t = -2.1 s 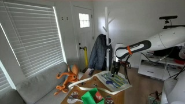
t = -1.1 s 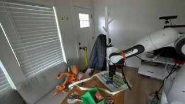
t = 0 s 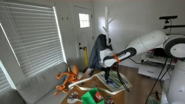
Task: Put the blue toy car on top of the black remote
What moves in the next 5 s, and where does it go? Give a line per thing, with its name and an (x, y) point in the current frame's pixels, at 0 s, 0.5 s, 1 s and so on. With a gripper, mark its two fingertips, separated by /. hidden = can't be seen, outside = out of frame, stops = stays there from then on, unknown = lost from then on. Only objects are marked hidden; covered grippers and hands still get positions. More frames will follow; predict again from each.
blue toy car: (109, 82) (109, 82) (109, 82) (109, 82) (109, 82) (109, 82) (109, 82) (109, 81) (109, 76) (104, 70) (101, 68)
gripper: (108, 76)/(107, 82) (108, 76)/(107, 82) (108, 76)/(107, 82) (111, 78)/(111, 83) (110, 79)/(111, 84) (109, 80)/(110, 85) (108, 81)/(108, 85) (108, 80)/(108, 82) (108, 77)/(108, 79) (101, 70)/(101, 72) (98, 69)/(100, 71)

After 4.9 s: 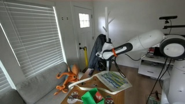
blue toy car: (101, 68) (101, 68) (100, 64) (97, 64) (93, 67) (92, 69) (92, 70) (92, 70) stops
gripper: (98, 69)/(100, 71) (98, 70)/(99, 71) (98, 66)/(101, 68) (96, 66)/(98, 67) (91, 67)/(93, 68) (90, 70)/(93, 71) (92, 70)/(94, 70) (90, 70)/(92, 71) stops

